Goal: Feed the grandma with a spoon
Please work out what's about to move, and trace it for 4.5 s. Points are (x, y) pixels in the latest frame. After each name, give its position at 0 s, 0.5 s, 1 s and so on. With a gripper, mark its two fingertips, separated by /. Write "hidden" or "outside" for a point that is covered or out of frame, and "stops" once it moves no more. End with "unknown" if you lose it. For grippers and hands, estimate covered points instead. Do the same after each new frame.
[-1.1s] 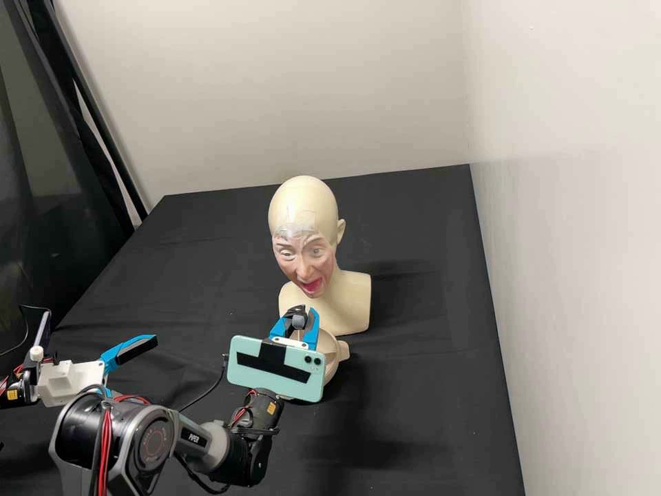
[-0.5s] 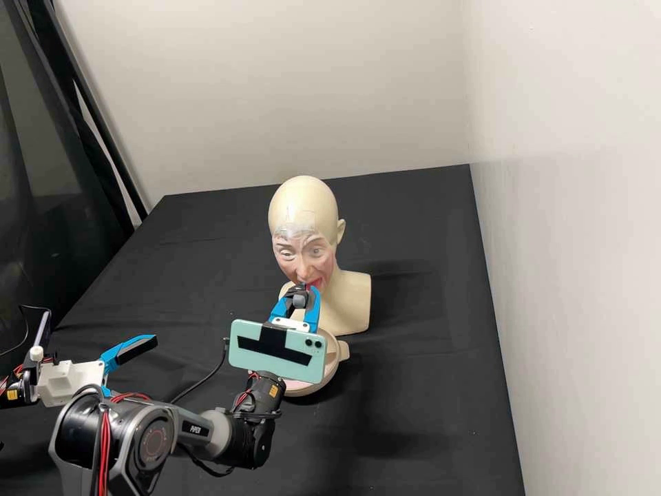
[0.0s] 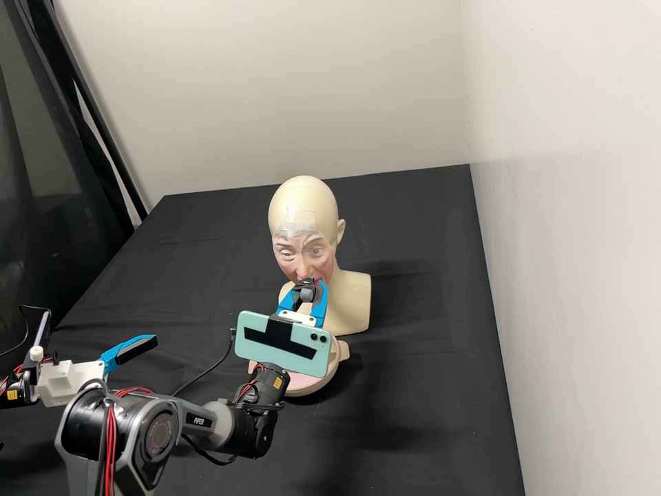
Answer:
spoon with gray handle: (307, 290) (302, 292) (297, 291) (296, 286) (296, 282) (295, 280) (295, 278) (293, 281) (291, 285) (289, 287)
right gripper: (299, 284)/(320, 282) (293, 287)/(314, 285) (288, 285)/(310, 283) (286, 280)/(308, 278) (286, 277)/(309, 275) (285, 275)/(308, 273) (285, 273)/(308, 272) (284, 275)/(306, 274) (281, 279)/(303, 277) (280, 281)/(302, 279)

